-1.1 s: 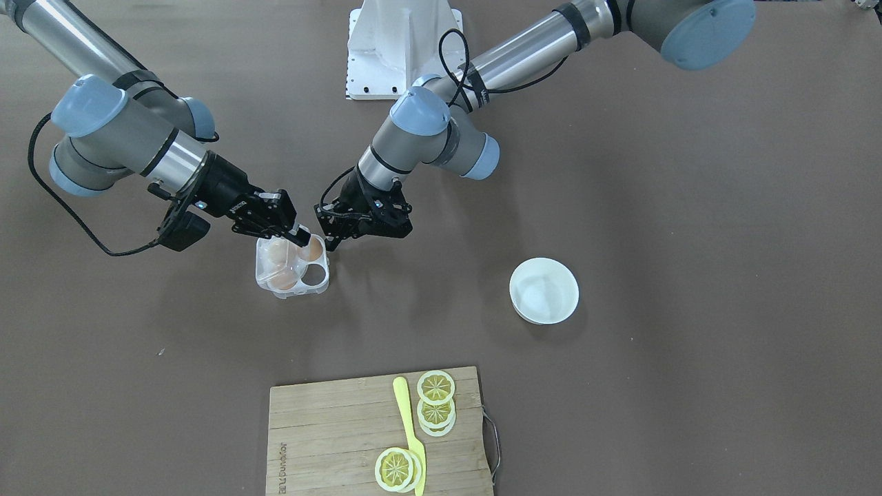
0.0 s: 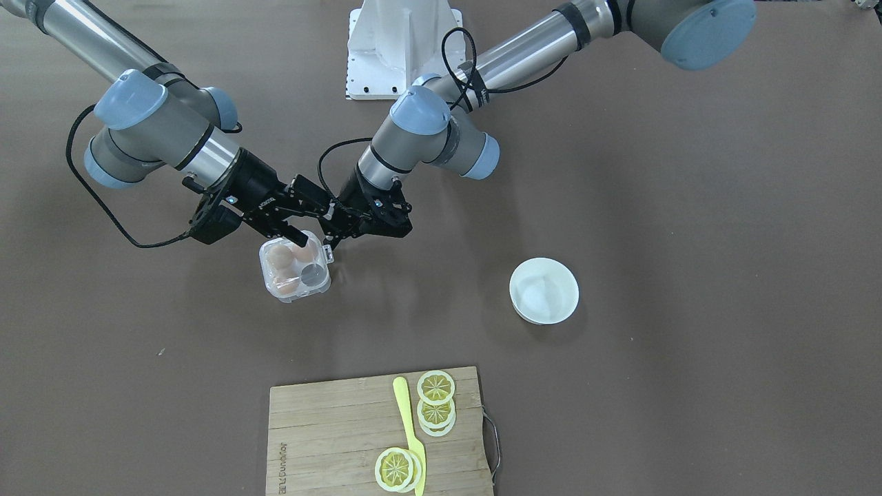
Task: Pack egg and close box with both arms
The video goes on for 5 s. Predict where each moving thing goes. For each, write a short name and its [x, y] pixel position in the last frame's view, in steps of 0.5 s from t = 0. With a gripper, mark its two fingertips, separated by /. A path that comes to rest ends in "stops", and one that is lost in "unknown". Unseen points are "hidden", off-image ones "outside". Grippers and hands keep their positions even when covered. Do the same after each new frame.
robot's left gripper: [325, 250]/[325, 250] [335, 251]/[335, 251] [420, 261]/[404, 258] [531, 246]/[487, 237] [683, 218]/[632, 204] [843, 220]/[783, 204] outside outside outside outside outside
robot's right gripper: [340, 231]/[309, 244] [339, 221]/[303, 234] [311, 217]/[273, 229] [226, 232]/[187, 236] [81, 236]/[34, 244] outside outside outside outside stops

